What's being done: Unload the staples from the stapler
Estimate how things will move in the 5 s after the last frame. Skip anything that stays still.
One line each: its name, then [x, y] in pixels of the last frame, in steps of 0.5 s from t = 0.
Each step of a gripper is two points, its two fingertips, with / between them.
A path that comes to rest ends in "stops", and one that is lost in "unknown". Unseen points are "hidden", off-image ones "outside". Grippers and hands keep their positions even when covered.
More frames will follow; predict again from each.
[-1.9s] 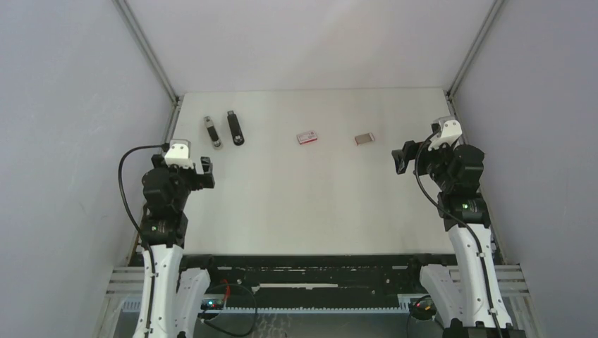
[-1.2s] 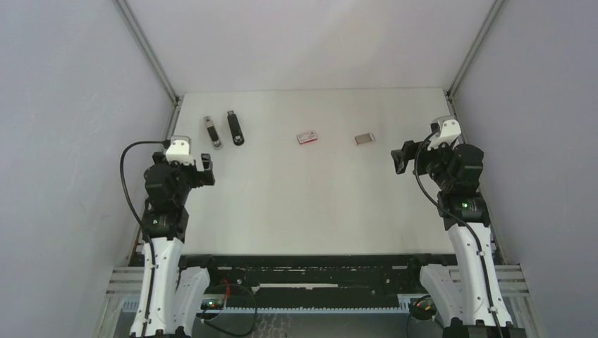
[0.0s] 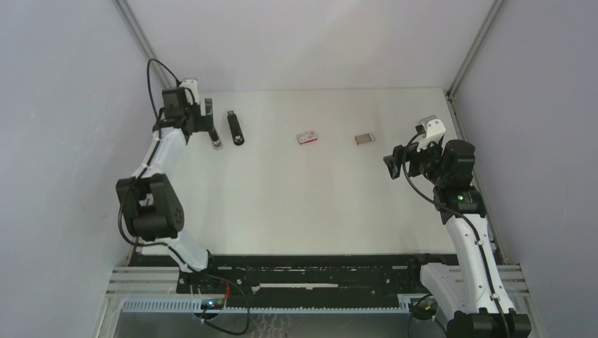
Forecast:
beige and black stapler: [213, 133] [213, 133] [213, 133] [213, 133] [213, 133] [212, 137] [213, 149] [220, 158] [230, 164] [240, 168] [255, 174]
robot's left gripper: [182, 124]/[208, 123] [185, 113]/[209, 111] [195, 123]/[216, 120] [201, 125]/[216, 122] [205, 130]/[218, 127] [210, 143]/[217, 141] [213, 154]/[220, 153] [214, 162]/[221, 161] [223, 168]/[230, 169] [233, 172]/[240, 174] [246, 177]/[251, 181]
robot's right gripper: [384, 158]/[411, 147] [382, 160]/[408, 149] [381, 161]/[407, 149] [381, 162]/[406, 149] [370, 164]/[394, 152] [353, 155]/[377, 143] [346, 158]/[369, 149] [345, 157]/[367, 148] [347, 158]/[369, 149] [348, 170]/[370, 155] [349, 176]/[368, 160]

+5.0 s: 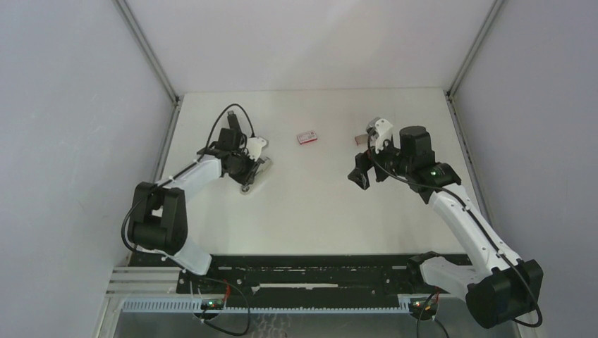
beige and black stapler: [256, 175] [279, 181] [292, 179] [297, 178] stops
robot's left gripper: [247, 178]/[253, 182] [271, 179]/[275, 185] [289, 174]/[293, 181] [290, 169]/[296, 180] [253, 147]/[271, 163] [228, 163]/[249, 176] [231, 166]/[251, 181] [233, 169]/[250, 188] [236, 178]/[251, 196] stops
robot's right gripper: [348, 176]/[368, 160] [349, 182]/[366, 164] [350, 182]/[367, 163] [350, 182]/[366, 163] [334, 201]/[341, 173] [298, 168]/[301, 141] [291, 180]/[289, 156] [287, 185]/[285, 163] [284, 186]/[282, 168] [283, 191]/[280, 177] [283, 187]/[282, 180]

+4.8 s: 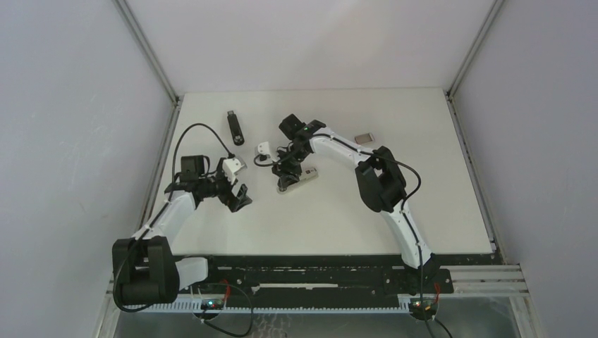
beige and black stapler: [297, 179] [300, 182] [303, 184] [307, 181] stops
robot's left gripper: [238, 182]/[251, 200] [239, 182]/[252, 200] [245, 172]/[257, 189] [254, 157]/[269, 167] [276, 158]/[287, 155] [286, 161]/[293, 155] [287, 167]/[293, 161] [289, 170]/[296, 164] [291, 174]/[297, 169] stops
robot's right gripper: [282, 188]/[281, 180] [283, 185]/[283, 179] [292, 177]/[293, 171] [296, 173]/[298, 167] stops

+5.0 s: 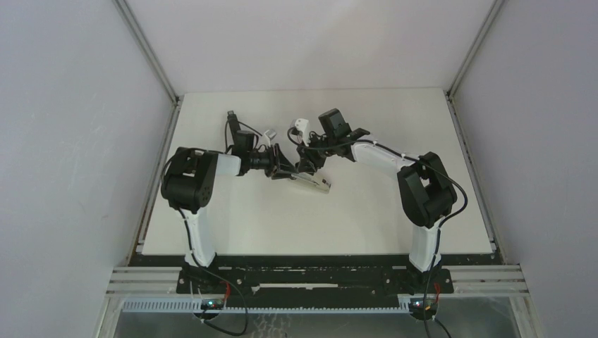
robot's left gripper: [296, 175]/[299, 171] [298, 173]/[300, 170] [298, 172]/[299, 170] [293, 170]/[294, 168] [288, 168]/[289, 166] [284, 166]/[285, 165] [282, 166]/[283, 164] [281, 164]/[282, 163] [280, 164]/[281, 162] [283, 163]/[284, 162] [286, 157]/[286, 156]
robot's right gripper: [297, 170]/[300, 165] [297, 171]/[299, 165] [299, 169]/[300, 164] [307, 165]/[309, 160] [325, 168]/[326, 162] [337, 178]/[338, 172] [343, 183]/[344, 178] [345, 191]/[347, 185] [345, 193]/[347, 187] [343, 197]/[348, 182] [331, 177]/[337, 159]

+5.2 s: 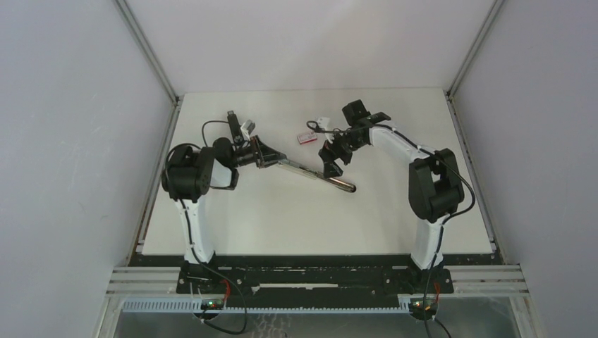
beige and black stapler: [317, 175] [319, 179] [319, 181] [319, 181] [319, 183] [319, 184] [319, 184] [323, 184] [325, 186] [330, 183] [326, 188]
robot's left gripper: [287, 157]/[287, 155] [288, 160]/[288, 159] [289, 160]/[289, 159] [289, 160]/[289, 159] [290, 160]/[289, 160] [290, 161]/[290, 160] [290, 162]/[290, 160] [284, 159]/[283, 155] [279, 155]/[278, 151] [270, 159]/[277, 154] [248, 165]/[261, 163]
robot's right gripper: [324, 177]/[330, 161] [315, 176]/[320, 164] [315, 187]/[319, 177] [313, 192]/[314, 185] [315, 193]/[315, 188] [315, 192]/[315, 189] [315, 192]/[316, 190] [318, 192]/[318, 190] [320, 193]/[320, 191] [325, 191]/[326, 188] [322, 197]/[323, 192]

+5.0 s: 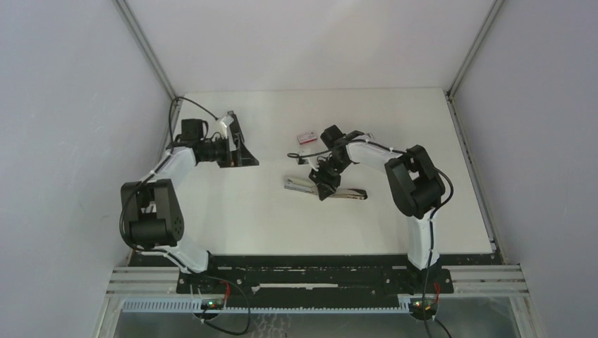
robot's left gripper: [245, 164]/[259, 163] [226, 172]/[241, 172] [223, 171]/[238, 173] [222, 171]/[238, 173] [223, 171]/[238, 173] [223, 171]/[238, 173] [223, 171]/[238, 173] [223, 171]/[239, 173] [224, 171]/[239, 173] stops
robot's right gripper: [321, 198]/[322, 193] [319, 195]/[321, 189] [315, 197]/[316, 190] [315, 194]/[316, 187] [315, 194]/[316, 186] [315, 193]/[316, 185] [315, 188]/[316, 181] [314, 187]/[316, 180] [321, 186]/[323, 180] [314, 192]/[315, 187] [313, 191]/[315, 186]

